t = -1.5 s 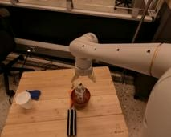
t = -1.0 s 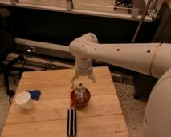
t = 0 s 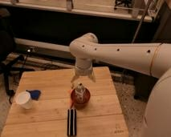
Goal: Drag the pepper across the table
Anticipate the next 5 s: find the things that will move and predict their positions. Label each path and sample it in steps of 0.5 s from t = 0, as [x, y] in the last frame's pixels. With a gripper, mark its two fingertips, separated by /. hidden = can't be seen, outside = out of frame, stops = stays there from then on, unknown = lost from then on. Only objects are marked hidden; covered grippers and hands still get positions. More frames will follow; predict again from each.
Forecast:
robot's right gripper: [72, 81]/[93, 80] [72, 81]/[93, 80] [71, 79]/[91, 77] [62, 78]/[81, 73] [63, 82]/[80, 75] [62, 85]/[79, 77] [61, 89]/[77, 83] [60, 92]/[75, 85] [62, 94]/[77, 87] [65, 94]/[75, 90] [64, 94]/[73, 90]

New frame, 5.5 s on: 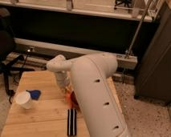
orange pepper: [70, 100] [69, 100] [68, 100] [64, 102] [61, 106] [57, 112] [51, 115] [49, 117] [46, 118] [43, 118] [41, 119]
robot's right gripper: [62, 95]/[71, 90] [63, 95]/[69, 92] [65, 94]/[66, 93] [61, 96]/[62, 95] [58, 100]/[59, 99] [53, 106]/[54, 105] [47, 110]/[48, 108] [44, 112]/[45, 110] [40, 113]/[42, 112] [38, 114]/[39, 112] [35, 114]/[36, 113]

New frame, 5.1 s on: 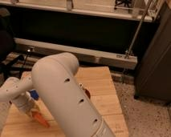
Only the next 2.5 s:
orange pepper: [41, 119] [38, 120] [35, 121] [31, 123] [28, 124] [27, 126]
robot's right gripper: [34, 115]/[36, 113] [32, 116]/[33, 114] [29, 117]/[30, 115] [24, 119]/[25, 117] [20, 121]/[22, 120] [19, 123]/[20, 121]

